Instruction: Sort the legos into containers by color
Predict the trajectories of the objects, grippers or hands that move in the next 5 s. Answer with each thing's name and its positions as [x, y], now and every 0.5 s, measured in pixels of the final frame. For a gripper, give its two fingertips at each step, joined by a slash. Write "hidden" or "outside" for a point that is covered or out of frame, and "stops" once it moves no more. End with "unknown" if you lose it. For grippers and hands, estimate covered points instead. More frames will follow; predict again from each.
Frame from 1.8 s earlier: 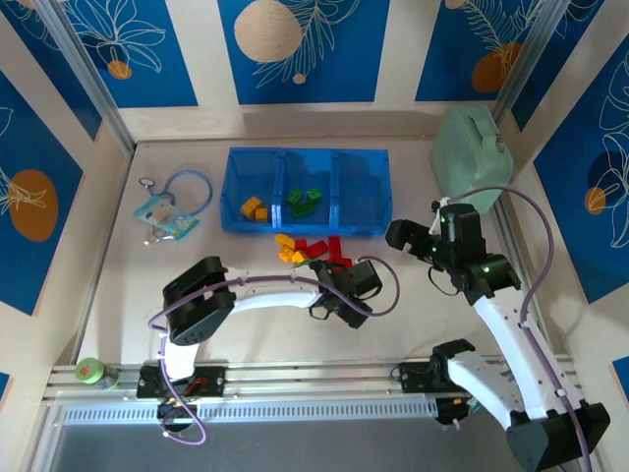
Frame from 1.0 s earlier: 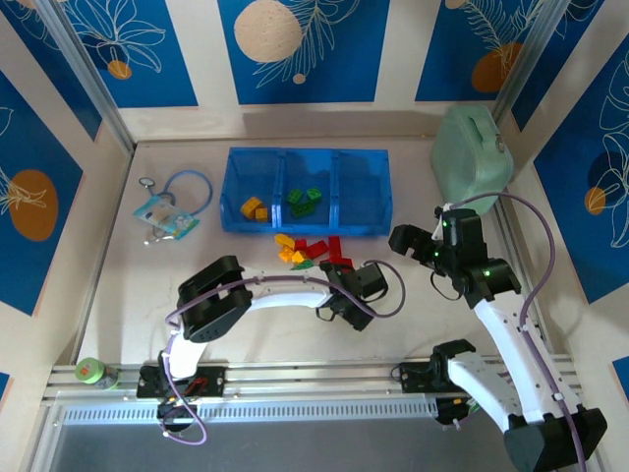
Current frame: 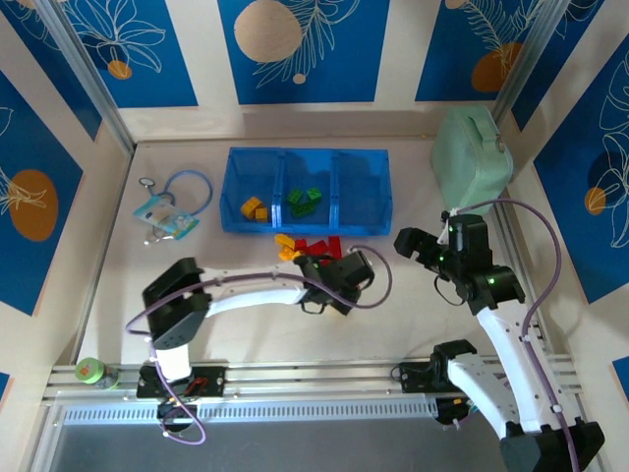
long yellow lego brick: [342, 306] [344, 305] [344, 305] [344, 305] [344, 309] [344, 312] [339, 308] hidden [258, 191] [260, 190] [263, 188]
robot's left gripper: [339, 289]/[348, 296] [308, 244]/[316, 247] [306, 245]/[326, 252] [332, 295]/[361, 314] [334, 297]/[363, 318] [338, 299]/[359, 315] [326, 287]/[345, 298] [285, 214]/[305, 217] [250, 187]/[270, 185] [238, 188]/[267, 185] [238, 246]/[267, 246]
robot's right gripper: [403, 238]/[433, 251] [401, 241]/[430, 254] [400, 243]/[429, 256] [394, 254]/[423, 267] [395, 257]/[423, 271] [396, 260]/[424, 274] [397, 259]/[425, 273] [398, 259]/[425, 273] [394, 260]/[421, 273] [365, 271]/[395, 272] [346, 278]/[369, 274]

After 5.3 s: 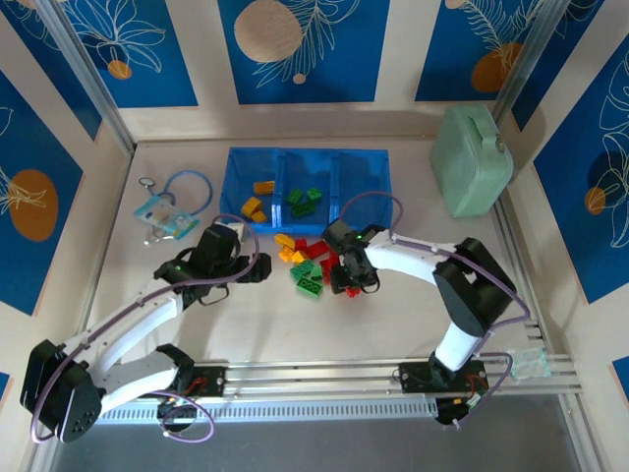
small red lego brick: [351, 288] [361, 231] [369, 199] [368, 209] stops
long green lego brick: [310, 287] [310, 287] [310, 287] [310, 287] [310, 287] hidden hidden hidden [313, 219] stops
small green lego brick: [316, 272] [316, 272] [316, 272] [316, 272] [317, 273] [326, 274] [330, 276] [330, 276] [330, 277] hidden [330, 277]
robot's left gripper: [236, 262]/[265, 263] [236, 266]/[265, 266] [255, 278]/[284, 284] [288, 288]/[315, 299] [300, 286]/[327, 299] [304, 284]/[324, 294] [304, 289]/[313, 293] [297, 239]/[306, 242] [294, 199]/[317, 204] [267, 204]/[294, 209] [240, 257]/[267, 260]
robot's right gripper: [342, 287]/[361, 282] [345, 261]/[355, 259] [363, 193]/[379, 193] [360, 188]/[391, 188] [384, 224]/[414, 228] [391, 233]/[420, 239] [392, 236]/[421, 243] [392, 239]/[421, 247] [383, 252]/[411, 258] [345, 273]/[373, 270] [322, 283]/[345, 280]

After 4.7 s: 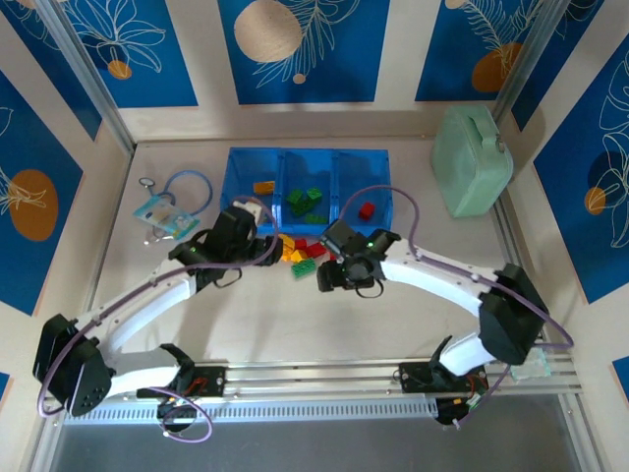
small green lego brick: hidden [330, 277] [318, 282] [306, 287] [306, 288] [305, 290] hidden hidden [305, 192] stops
robot's left gripper: [250, 240]/[277, 244] [237, 259]/[264, 262] [235, 263]/[262, 265] [235, 263]/[262, 265] [234, 267]/[261, 268] [234, 269]/[260, 270] [232, 272]/[257, 274] [242, 284]/[266, 287] [273, 274]/[296, 282] [290, 267]/[311, 276] [299, 265]/[317, 275]
robot's right gripper: [328, 283]/[354, 279] [316, 275]/[339, 271] [308, 274]/[330, 269] [293, 281]/[315, 274] [298, 288]/[318, 281] [301, 287]/[311, 284] [300, 218]/[309, 216] [296, 197]/[322, 192] [329, 229]/[357, 226] [359, 251]/[386, 253] [362, 254]/[388, 258]

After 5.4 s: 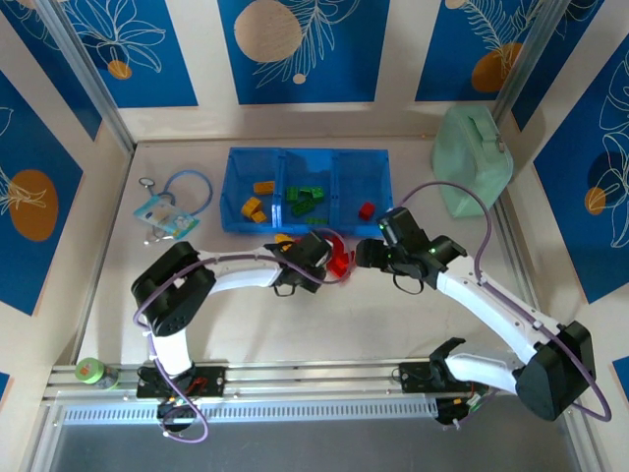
small yellow lego brick: hidden hidden hidden [286, 254] hidden hidden hidden hidden [265, 195] stops
robot's left gripper: [308, 273]/[316, 277] [302, 210]/[311, 213] [292, 196]/[317, 203] [270, 236]/[292, 242] [274, 252]/[295, 257] [279, 253]/[289, 255] [252, 225]/[261, 225] [241, 206]/[266, 206] [272, 238]/[293, 242] [276, 239]/[296, 242] [276, 235]/[292, 237]
robot's right gripper: [364, 255]/[390, 258] [370, 254]/[395, 259] [376, 262]/[400, 267] [371, 265]/[395, 270] [368, 270]/[392, 274] [369, 270]/[392, 274] [368, 271]/[392, 275] [366, 275]/[390, 278] [355, 275]/[378, 277] stops

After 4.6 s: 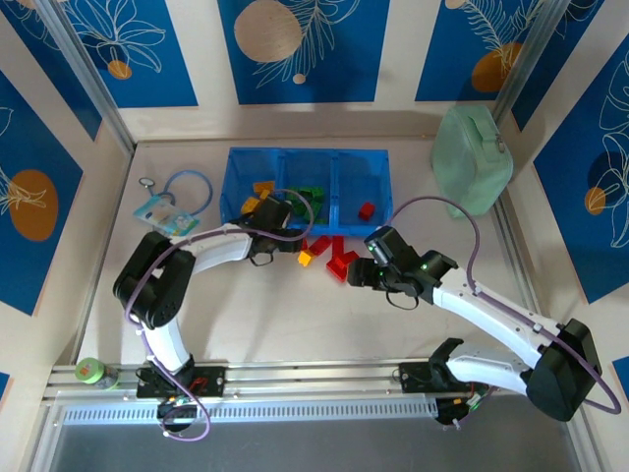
long yellow lego brick: hidden [281, 249] [275, 257] [268, 263] hidden [253, 212] [256, 211] [261, 209] [266, 208] stops
robot's left gripper: [276, 238]/[296, 240] [276, 238]/[290, 239] [268, 251]/[278, 252] [260, 253]/[280, 254] [262, 253]/[270, 254] [241, 193]/[250, 192] [248, 202]/[271, 202] [284, 251]/[303, 257] [294, 254]/[311, 260] [303, 256]/[314, 260] [272, 227]/[281, 227]
robot's right gripper: [355, 273]/[379, 275] [357, 274]/[380, 276] [357, 274]/[380, 276] [354, 275]/[377, 277] [357, 273]/[380, 275] [356, 274]/[379, 276] [356, 275]/[379, 278] [349, 277]/[372, 278] [365, 274]/[387, 278] stops

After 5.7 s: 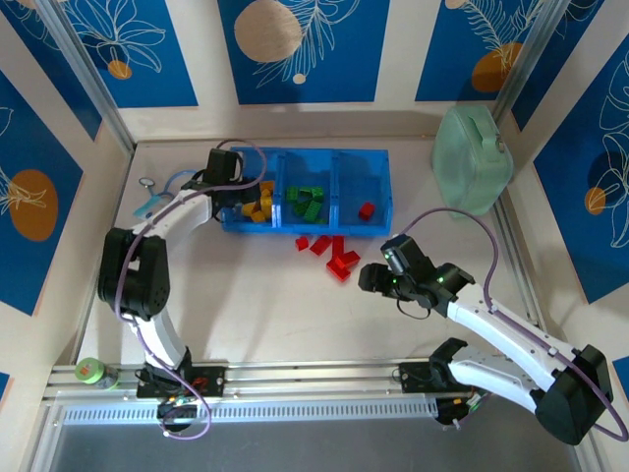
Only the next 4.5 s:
small red lego brick: [367, 210] [367, 210] [367, 210] [367, 210] [367, 210] [367, 210] hidden hidden hidden [371, 196]
long red lego brick: [348, 260] [348, 260] hidden hidden hidden hidden hidden [361, 216] [358, 217] [356, 218]
robot's left gripper: [242, 193]/[254, 191] [232, 202]/[257, 200] [235, 251]/[260, 252] [225, 261]/[250, 261] [226, 263]/[249, 263] [226, 264]/[249, 265] [235, 275]/[256, 275] [246, 276]/[268, 278] [277, 252]/[301, 254] [297, 236]/[315, 239]
robot's right gripper: [366, 278]/[388, 282] [360, 278]/[388, 282] [333, 263]/[360, 264] [332, 262]/[351, 261] [339, 264]/[350, 263] [347, 260]/[357, 260] [362, 210]/[371, 211] [351, 216]/[377, 217] [367, 252]/[394, 255] [386, 260]/[409, 266]

